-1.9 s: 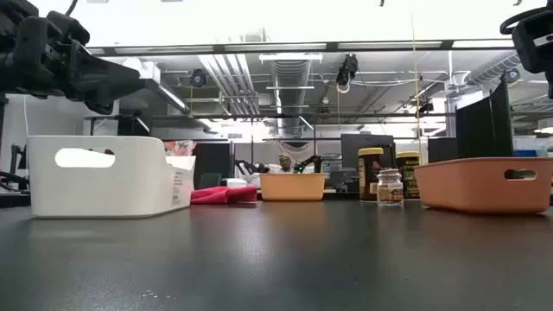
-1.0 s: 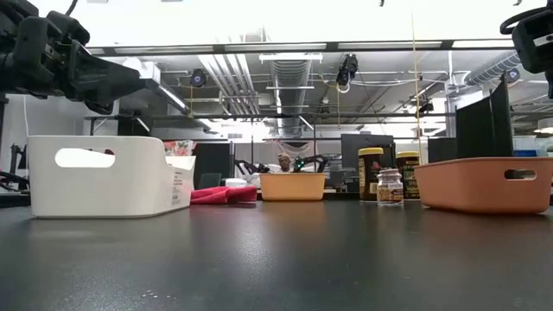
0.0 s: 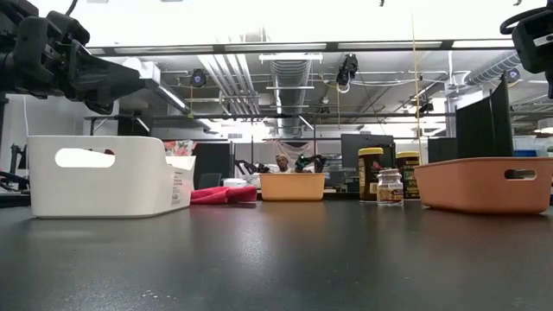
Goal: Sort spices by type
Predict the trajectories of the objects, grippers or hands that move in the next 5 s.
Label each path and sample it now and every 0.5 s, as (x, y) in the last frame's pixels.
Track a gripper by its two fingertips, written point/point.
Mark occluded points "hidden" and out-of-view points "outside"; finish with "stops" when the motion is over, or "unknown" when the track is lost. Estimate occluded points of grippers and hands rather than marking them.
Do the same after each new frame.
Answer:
left gripper: (145, 85)/(140, 74) (145, 85)/(140, 74) (145, 85)/(140, 74) (145, 85)/(140, 74) (145, 85)/(140, 74) (145, 85)/(140, 74) (145, 85)/(140, 74) (145, 85)/(140, 74) (145, 71)/(139, 56) (146, 50)/(138, 28) (151, 34)/(143, 9)

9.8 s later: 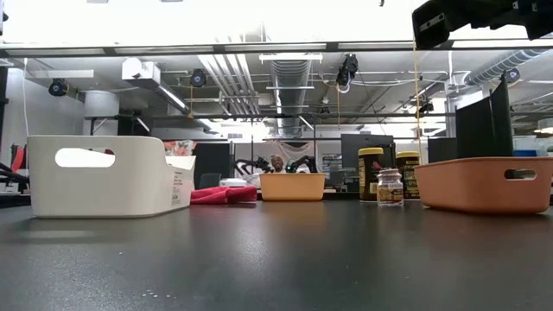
small clear spice jar: hidden hidden hidden (127, 67) (135, 98) (139, 124) (152, 140) (157, 156) (160, 167) hidden hidden
left gripper: outside outside outside (136, 57)/(116, 50) (147, 92)/(124, 86) (153, 117)/(124, 114) (167, 133)/(136, 129) (171, 148)/(141, 144) (172, 159)/(142, 156) (171, 165)/(142, 162) (171, 170)/(142, 166)

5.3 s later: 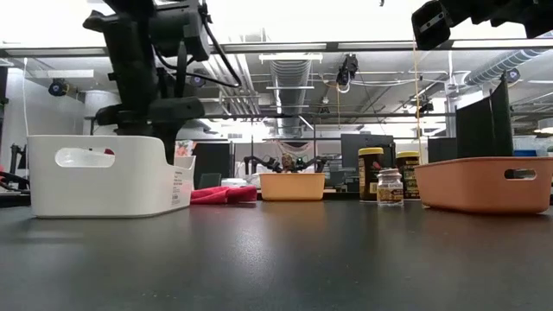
left gripper: (171, 171)/(143, 168) (169, 168)/(159, 159) (169, 162)/(175, 151) (158, 152)/(168, 143) (162, 157)/(170, 150) (167, 163)/(173, 156) (168, 165)/(175, 158) (171, 168)/(176, 162) (188, 141)/(194, 137) (213, 86)/(217, 84) (207, 64)/(210, 60)

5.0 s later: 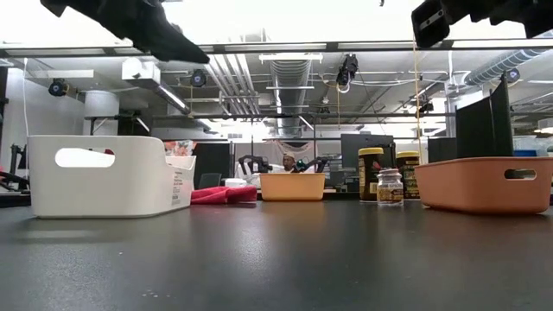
left gripper: (207, 64)/(210, 60) (194, 40)/(197, 35) (184, 59)/(188, 54) (176, 73)/(181, 65) stops
right gripper: outside (363, 22)/(365, 26) (322, 45)/(327, 49) (374, 87)/(379, 88) (390, 104)/(395, 105) (379, 110)/(387, 111) (355, 119)/(377, 122) (353, 146)/(381, 146) (357, 156)/(384, 154) (358, 162)/(384, 159) (358, 163)/(382, 159)

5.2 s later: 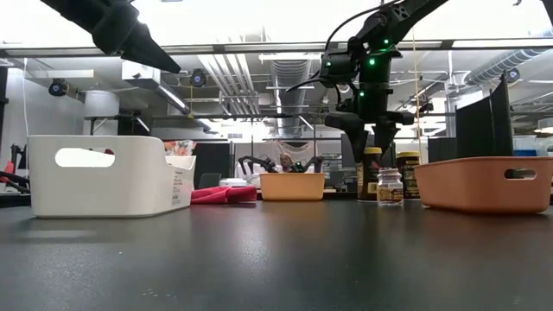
dark spice container with yellow lid: (370, 175) (346, 148) (337, 123) (397, 93) (441, 84) (454, 105) (453, 135) (448, 153) (443, 163) (448, 168) (448, 168)
left gripper: (177, 74)/(181, 69) (180, 71)/(183, 66) (182, 68)/(185, 63) (182, 67)/(186, 62) stops
right gripper: (358, 162)/(381, 158) (337, 136)/(359, 132) (330, 104)/(352, 102) (385, 72)/(404, 71) (426, 65)/(446, 64) (443, 86)/(462, 86) (441, 117)/(461, 115) (435, 136)/(457, 132) (429, 146)/(452, 142) (428, 149)/(455, 146) (420, 124)/(444, 126)

